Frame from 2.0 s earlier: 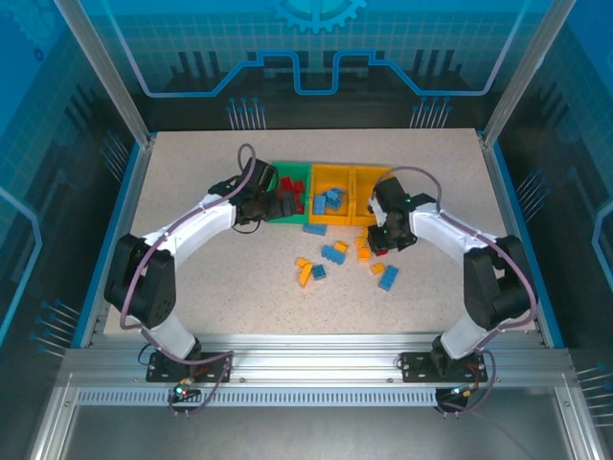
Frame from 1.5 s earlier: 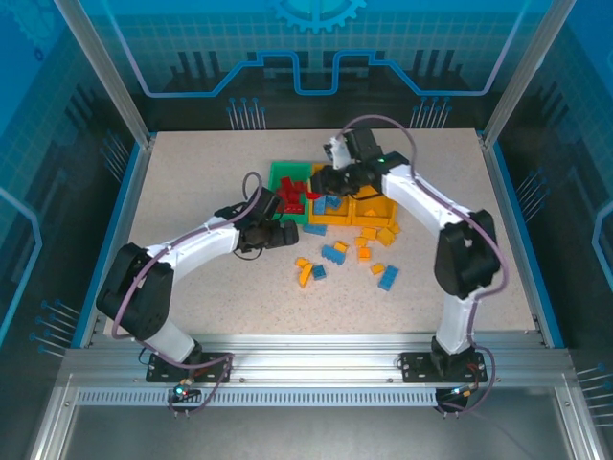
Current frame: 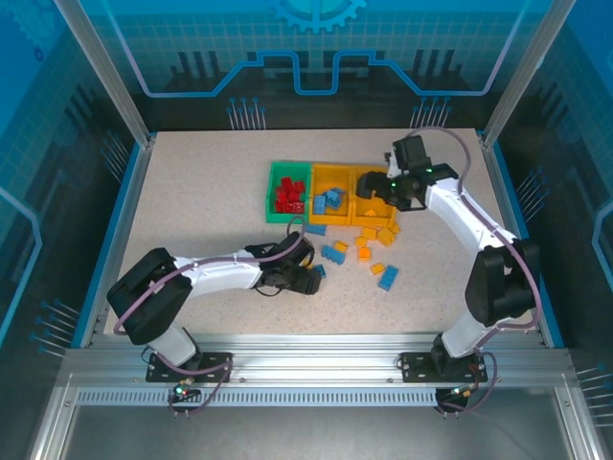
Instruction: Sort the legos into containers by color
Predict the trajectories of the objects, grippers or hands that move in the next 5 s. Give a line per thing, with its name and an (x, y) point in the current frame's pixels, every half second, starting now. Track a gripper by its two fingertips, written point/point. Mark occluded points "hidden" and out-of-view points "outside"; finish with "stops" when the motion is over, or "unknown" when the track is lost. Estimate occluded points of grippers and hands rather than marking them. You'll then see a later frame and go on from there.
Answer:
long yellow brick: hidden hidden hidden (363, 194) hidden hidden hidden hidden (374, 200) stops
curved yellow brick: (385, 236) (385, 236) (385, 236) (385, 236) (385, 236) (385, 236) (386, 238) (386, 239) (388, 239) (378, 203) (376, 200)
robot's left gripper: (291, 277)/(313, 283) (300, 277)/(308, 279) (304, 262)/(311, 264) (362, 195)/(370, 198) (357, 198)/(375, 203) (342, 196)/(372, 202) (320, 216)/(349, 221) (317, 218)/(347, 223) (314, 222)/(343, 227) (300, 239)/(330, 241) (286, 255)/(315, 257)
robot's right gripper: (361, 191)/(386, 199) (401, 201)/(426, 213) (397, 223)/(421, 234) (387, 235)/(411, 243) (388, 237)/(411, 245) (380, 237)/(402, 245) (374, 233)/(397, 243) (380, 231)/(394, 238) (385, 232)/(397, 237) (377, 194)/(388, 199) (370, 189)/(386, 195)

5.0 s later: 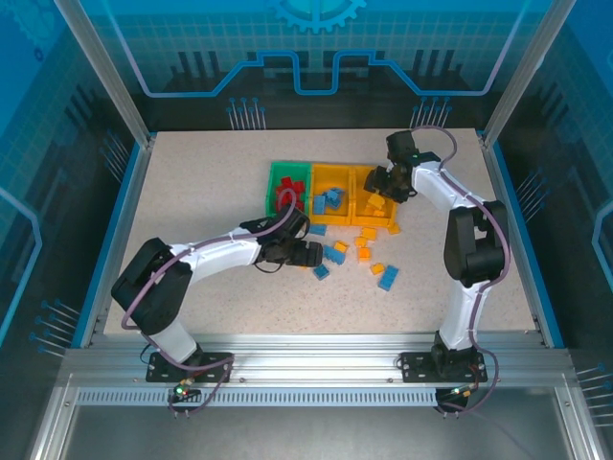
square blue brick: (321, 272) (339, 273) (365, 278) stops
long blue brick: (388, 278) (388, 278) (388, 278) (388, 278) (388, 278) (388, 278) (383, 258) (377, 233) (347, 199) (329, 195) (327, 202)
small yellow brick: (302, 263) hidden hidden hidden hidden hidden hidden (366, 211) stops
robot's left gripper: (286, 255)/(315, 257) (287, 263)/(311, 267) (293, 261)/(304, 264) (322, 222)/(333, 224) (361, 195)/(372, 198) (362, 197)/(380, 201) (346, 203)/(370, 209) (305, 220)/(336, 224) (286, 240)/(318, 242) (290, 242)/(321, 244) (317, 251)/(346, 262)
robot's right gripper: (370, 189)/(386, 195) (367, 180)/(390, 189) (384, 190)/(407, 199) (395, 223)/(419, 232) (390, 257)/(413, 267) (382, 270)/(402, 280) (389, 275)/(401, 280) (380, 239)/(389, 242) (337, 176)/(345, 179) (326, 176)/(341, 181) (325, 171)/(348, 178)

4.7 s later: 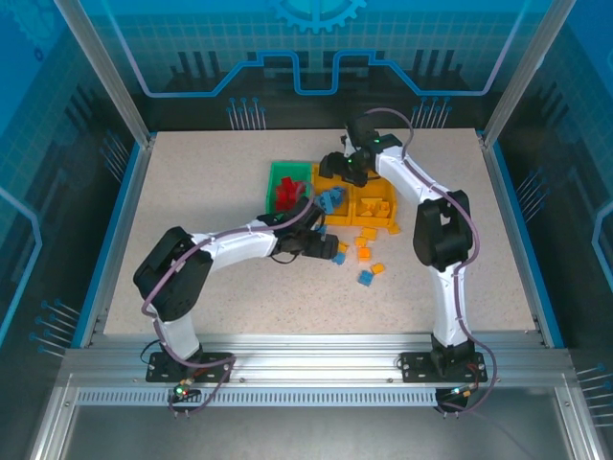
square blue brick: (365, 278) (365, 278) (365, 278) (365, 278) (365, 278) (365, 278) (361, 274) (349, 254) (342, 223) (335, 192) (329, 180)
studded blue brick: (332, 254) hidden hidden hidden hidden hidden (339, 195) stops
robot's left gripper: (300, 244)/(331, 249) (317, 253)/(345, 264) (324, 254)/(342, 262) (324, 234)/(342, 242) (316, 184)/(336, 188) (307, 195)/(337, 198) (291, 202)/(323, 203) (273, 228)/(305, 228) (277, 240)/(308, 240) (296, 235)/(326, 237) (300, 231)/(330, 234)
robot's right gripper: (323, 175)/(343, 181) (332, 164)/(356, 171) (356, 177)/(380, 186) (380, 198)/(405, 207) (369, 257)/(394, 265) (358, 273)/(381, 280) (359, 274)/(374, 278) (342, 242)/(352, 244) (333, 180)/(342, 182) (325, 177)/(349, 181) (344, 182)/(367, 186)

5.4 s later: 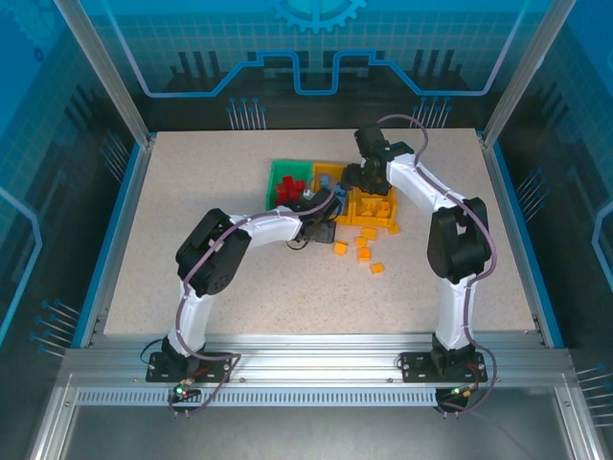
robot's left gripper: (299, 229)/(325, 232) (303, 228)/(323, 231) (299, 247)/(319, 250) (316, 195)/(336, 197) (313, 182)/(338, 184) (304, 190)/(335, 191) (289, 200)/(321, 199) (281, 215)/(313, 213) (295, 234)/(327, 237) (309, 247)/(340, 253) (321, 247)/(349, 252)
robot's right gripper: (348, 186)/(371, 189) (356, 186)/(379, 190) (367, 186)/(391, 192) (380, 202)/(404, 208) (370, 232)/(394, 236) (366, 258)/(389, 258) (366, 270)/(382, 268) (368, 260)/(377, 259) (370, 186)/(380, 187) (364, 185)/(386, 188) (388, 194)/(413, 199)

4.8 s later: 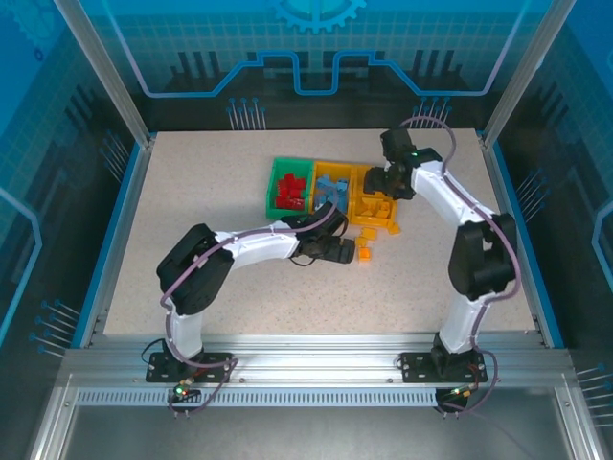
small yellow brick: (394, 228) (394, 228) (394, 228) (394, 228) hidden (394, 228) (394, 230) hidden (379, 184) stops
robot's left gripper: (316, 247)/(346, 253) (328, 247)/(348, 252) (337, 244)/(347, 246) (362, 196)/(373, 199) (357, 190)/(370, 193) (347, 195)/(374, 201) (326, 207)/(357, 211) (310, 219)/(341, 223) (305, 237)/(336, 240) (335, 254)/(367, 257) (348, 256)/(377, 259)
robot's right gripper: (371, 188)/(395, 192) (402, 208)/(426, 214) (399, 211)/(424, 218) (396, 229)/(418, 235) (387, 241)/(408, 237) (386, 233)/(404, 228) (387, 227)/(397, 224) (387, 221)/(396, 220) (376, 175)/(385, 176) (367, 177)/(391, 182) (381, 175)/(402, 179)

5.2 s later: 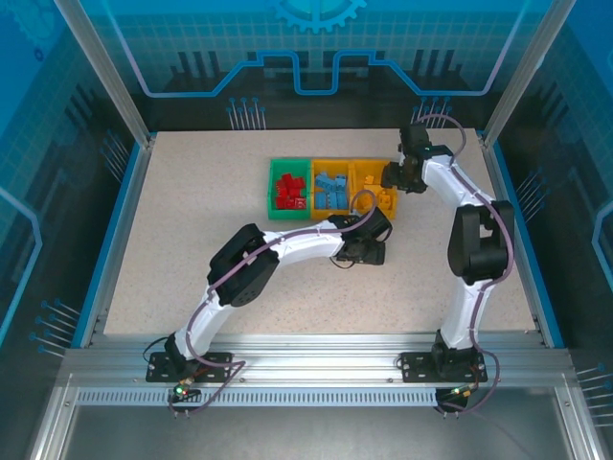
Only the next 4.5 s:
green bin: (288, 189) (287, 189) (280, 188) (272, 187) stops
yellow bin with blue bricks: (331, 189) (330, 189) (323, 189) (314, 190) stops
yellow bin with yellow bricks: (374, 189) (372, 189) (365, 191) (356, 193) stops
red brick: (281, 198) (279, 198) (273, 197) (265, 195) hidden hidden hidden hidden (261, 195) (261, 195)
long yellow brick: (372, 195) (370, 196) (369, 196) hidden hidden hidden (350, 198) hidden hidden (350, 198)
curved yellow brick: (383, 201) (382, 202) (374, 204) (365, 206) (362, 206) (360, 206) hidden hidden hidden (360, 206)
square blue brick: (323, 177) (322, 177) (315, 178) (308, 178) hidden hidden hidden (304, 178) stops
long blue brick: (330, 198) (329, 198) (328, 198) hidden hidden (309, 199) hidden (309, 199) stops
studded blue brick: (341, 189) (340, 189) (333, 190) (325, 191) hidden hidden hidden (320, 190) stops
rectangular blue brick: (326, 183) (324, 183) (318, 183) (310, 184) hidden hidden hidden (306, 183) stops
small yellow brick: (367, 204) (366, 204) (364, 205) hidden hidden (345, 208) (345, 208) (345, 208) hidden (345, 208)
small yellow brick: (369, 180) (368, 180) (362, 182) (355, 184) hidden hidden (351, 183) (351, 183) hidden hidden
small yellow brick: (370, 192) (369, 192) (367, 192) hidden hidden hidden (349, 195) hidden hidden (349, 195)
small yellow brick: (378, 189) (377, 189) (369, 191) (361, 193) hidden hidden (355, 193) hidden hidden (355, 193)
small yellow brick: hidden hidden hidden (361, 241) (361, 241) (361, 241) hidden hidden hidden (352, 191)
robot's left gripper: (350, 255)/(375, 257) (352, 255)/(364, 256) (342, 249)/(354, 250) (333, 198)/(346, 199) (330, 191)/(347, 192) (316, 195)/(348, 196) (291, 204)/(324, 203) (261, 230)/(294, 225) (258, 236)/(291, 231) (262, 251)/(293, 246)
robot's right gripper: (388, 183)/(407, 186) (386, 184)/(398, 186) (377, 191)/(383, 191) (360, 193)/(371, 194) (367, 197)/(392, 199) (361, 238)/(385, 240) (352, 247)/(373, 249) (351, 242)/(366, 243) (346, 226)/(357, 226) (344, 179)/(362, 180)

